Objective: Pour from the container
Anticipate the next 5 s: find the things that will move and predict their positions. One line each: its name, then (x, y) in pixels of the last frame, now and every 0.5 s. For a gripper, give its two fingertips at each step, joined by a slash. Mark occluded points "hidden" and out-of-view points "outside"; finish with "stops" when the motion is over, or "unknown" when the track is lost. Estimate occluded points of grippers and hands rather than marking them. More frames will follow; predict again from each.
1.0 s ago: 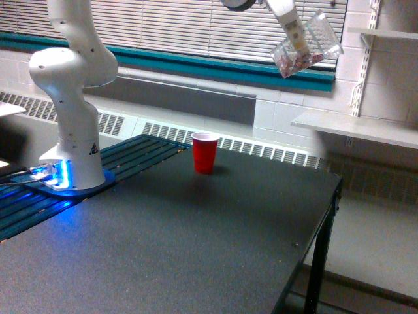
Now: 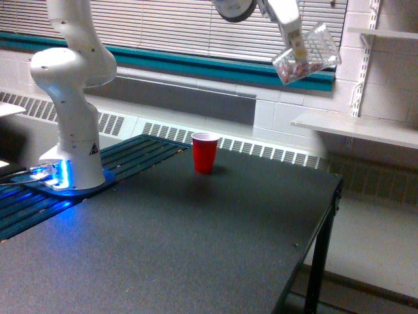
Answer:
clear plastic container: (306, 54) (293, 65) (280, 75) (263, 82) (243, 89) (225, 97) (213, 102) (202, 108) (195, 112) (190, 117) (190, 121)
gripper: (303, 63)/(303, 64) (295, 81)/(295, 81) (279, 87)/(278, 88) (260, 88)/(259, 88) (241, 95)/(240, 95) (224, 102)/(223, 102) (212, 106)/(211, 106) (201, 112)/(200, 112) (193, 115)/(192, 115) (188, 121)/(186, 121) (190, 124)/(188, 124)

